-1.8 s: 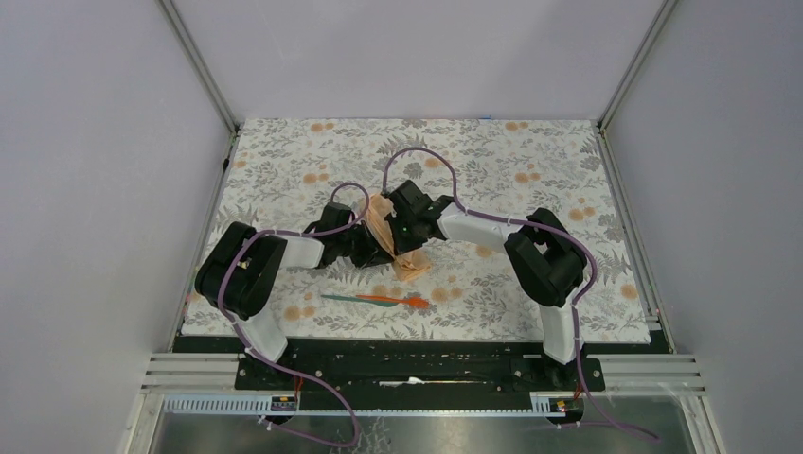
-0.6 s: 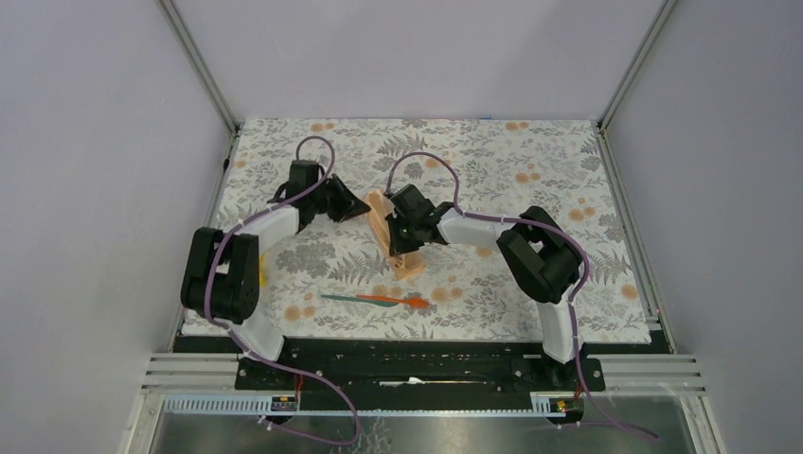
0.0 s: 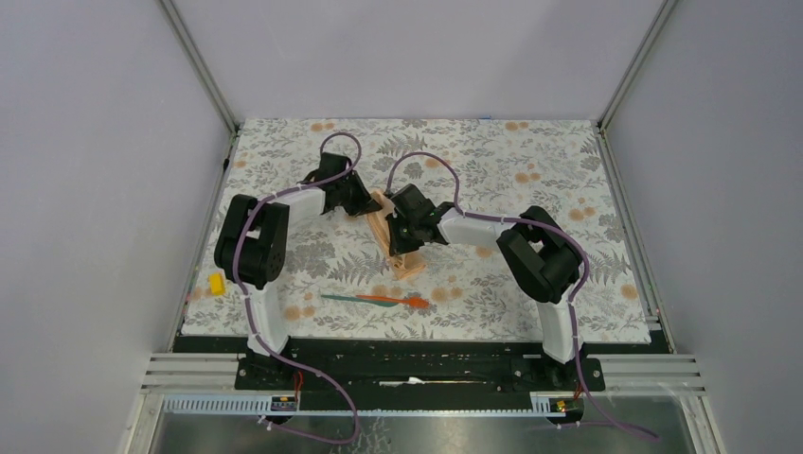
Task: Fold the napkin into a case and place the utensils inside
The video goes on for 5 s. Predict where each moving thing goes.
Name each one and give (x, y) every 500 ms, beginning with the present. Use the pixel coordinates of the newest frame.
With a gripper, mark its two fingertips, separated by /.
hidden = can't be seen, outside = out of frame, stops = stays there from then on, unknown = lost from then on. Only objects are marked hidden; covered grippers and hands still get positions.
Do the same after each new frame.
robot's left gripper: (380, 207)/(380, 207) (374, 215)/(374, 215) (373, 216)/(373, 216) (361, 205)/(366, 202) (355, 205)/(355, 205) (360, 205)/(361, 205) (367, 203)/(368, 203) (369, 201)/(372, 199) (355, 199)/(362, 195) (354, 203)/(358, 200) (353, 211)/(355, 209)
robot's right gripper: (392, 253)/(392, 253) (388, 252)/(398, 250) (375, 236)/(380, 236) (376, 241)/(378, 241) (377, 241)/(378, 241) (377, 241)/(378, 241) (377, 241)/(378, 241) (376, 241)/(378, 241) (372, 228)/(376, 229) (374, 214)/(374, 214) (371, 211)/(371, 211)

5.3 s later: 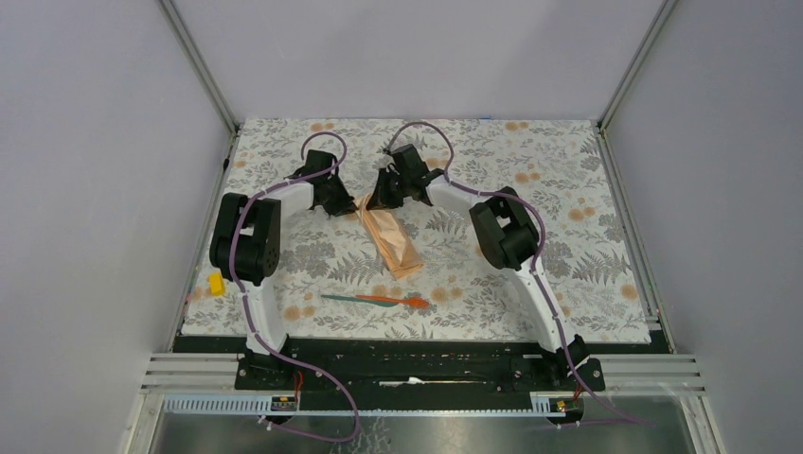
peach napkin: (390, 236) (389, 236) (389, 236) (389, 237) (389, 237) (386, 238) (382, 239) (378, 240) (387, 228) (411, 225) (415, 224)
robot's left gripper: (354, 210)/(356, 208) (353, 210)/(358, 207) (362, 198)/(363, 198) (365, 200)/(365, 200) (365, 201)/(371, 197) (331, 191)/(343, 179) (325, 220)/(339, 209) (324, 222)/(338, 211) (330, 224)/(344, 212) (368, 229)/(382, 218) (400, 192)/(405, 188)
robot's right gripper: (367, 208)/(367, 208) (363, 208)/(363, 208) (363, 208)/(363, 208) (367, 211)/(367, 211) (373, 227)/(392, 220) (373, 259)/(390, 241) (380, 251)/(389, 242) (379, 248)/(379, 248) (399, 227)/(399, 227) (429, 229)/(434, 233) (414, 246)/(420, 246)

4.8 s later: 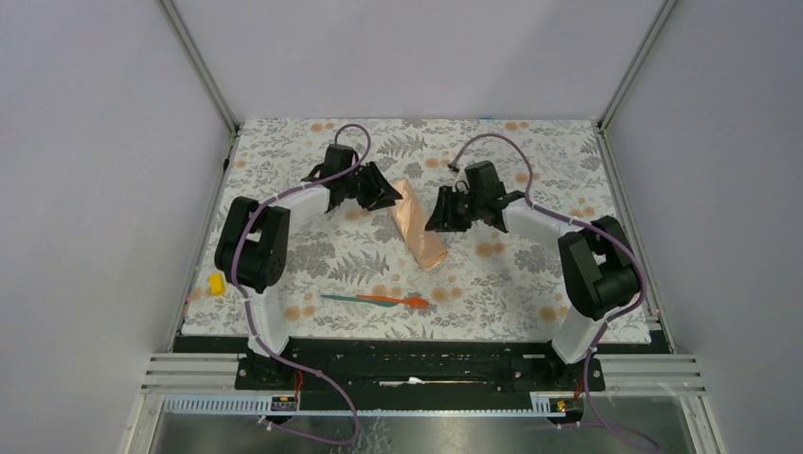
peach napkin: (417, 225) (413, 223) (413, 222) (415, 220) (421, 203) (425, 194) (426, 197) (430, 215) (473, 224) (476, 222) (470, 216)
robot's left gripper: (395, 202)/(401, 197) (402, 192)/(406, 189) (380, 184)/(395, 173) (334, 198)/(353, 187) (334, 207)/(354, 197) (335, 210)/(354, 200) (333, 214)/(353, 204) (333, 214)/(353, 204) (338, 216)/(356, 206) (419, 248)/(432, 242) (465, 243)/(471, 241)
robot's right gripper: (426, 229)/(434, 229) (425, 259)/(430, 259) (408, 248)/(429, 243) (385, 261)/(411, 256) (435, 211)/(462, 214) (409, 183)/(438, 184) (381, 184)/(407, 183) (383, 211)/(408, 207) (431, 236)/(459, 231) (484, 204)/(502, 216) (482, 235)/(491, 244)

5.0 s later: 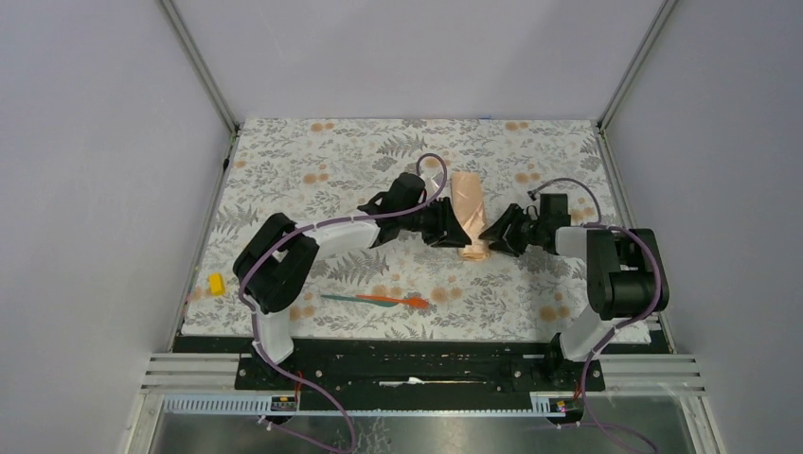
peach napkin: (469, 216) (464, 217) (463, 217) (463, 217) (461, 215) (460, 213) (465, 209) (475, 203) (485, 197) stops
robot's left gripper: (465, 243)/(471, 241) (464, 233)/(465, 232) (456, 254)/(457, 254) (452, 254)/(455, 253) (453, 254)/(456, 252) (451, 240)/(454, 240) (450, 240)/(453, 239) (438, 232)/(452, 229) (404, 228)/(423, 224) (380, 264)/(404, 259) (394, 287)/(418, 297)
robot's right gripper: (479, 236)/(489, 245) (475, 206)/(485, 214) (461, 210)/(468, 222) (451, 195)/(460, 205) (445, 183)/(452, 195) (442, 172)/(448, 184) (440, 159)/(446, 172) (440, 161)/(448, 174) (464, 155)/(473, 166) (471, 151)/(487, 165) (457, 209)/(481, 215)

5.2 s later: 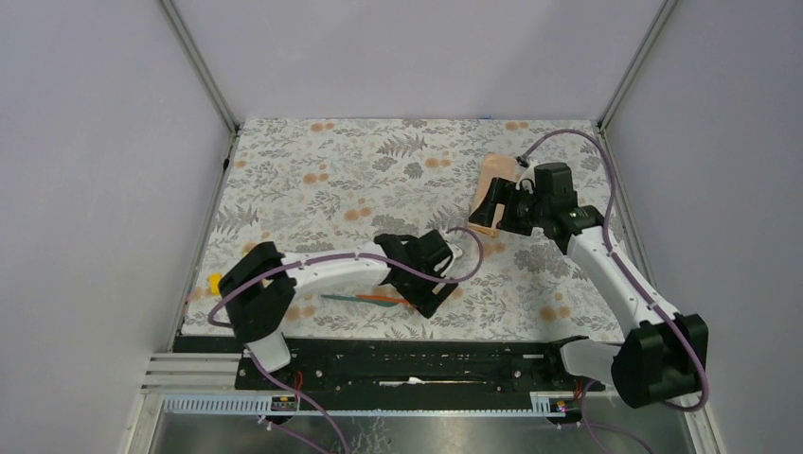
orange fork: (394, 301) (394, 301) (394, 301) (394, 296) (396, 274) (400, 245) (404, 259) (409, 282) (410, 288) (413, 287) (411, 282)
robot's left gripper: (408, 292)/(431, 313) (410, 293)/(425, 316) (411, 292)/(421, 312) (411, 293)/(417, 306) (408, 256)/(413, 264) (395, 202)/(401, 202) (406, 225)/(409, 224) (394, 232)/(413, 231) (405, 281)/(419, 300) (416, 282)/(420, 289) (413, 280)/(413, 280)
robot's right gripper: (470, 219)/(496, 224) (479, 227)/(503, 233) (478, 228)/(501, 235) (477, 229)/(498, 236) (476, 234)/(498, 241) (435, 242)/(448, 241) (413, 236)/(418, 237) (436, 232)/(456, 235) (472, 237)/(492, 243) stops

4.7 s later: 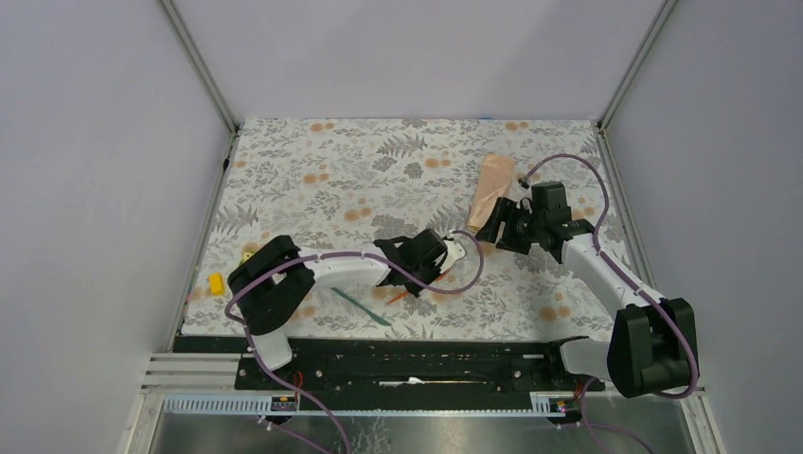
orange fork: (415, 286) (409, 271) (409, 255) (412, 255) (409, 255) (398, 252) (394, 246) (395, 248) (392, 244) (388, 240) (388, 235)
robot's left gripper: (420, 284)/(421, 285) (407, 259)/(408, 259) (412, 246)/(413, 246) (415, 250)/(415, 250) (412, 250)/(413, 250) (396, 251)/(415, 250) (412, 256)/(417, 256) (400, 261)/(404, 259) (397, 251)/(397, 251) (389, 250)/(389, 250) (388, 251)/(388, 251)
robot's right gripper: (476, 237)/(496, 244) (468, 243)/(485, 251) (431, 242)/(443, 253) (424, 216)/(431, 219) (422, 225)/(422, 225) (405, 217)/(405, 217) (400, 210)/(400, 210) (400, 211)/(400, 211) (401, 206)/(411, 207) (392, 213)/(405, 218) (392, 223)/(396, 225)

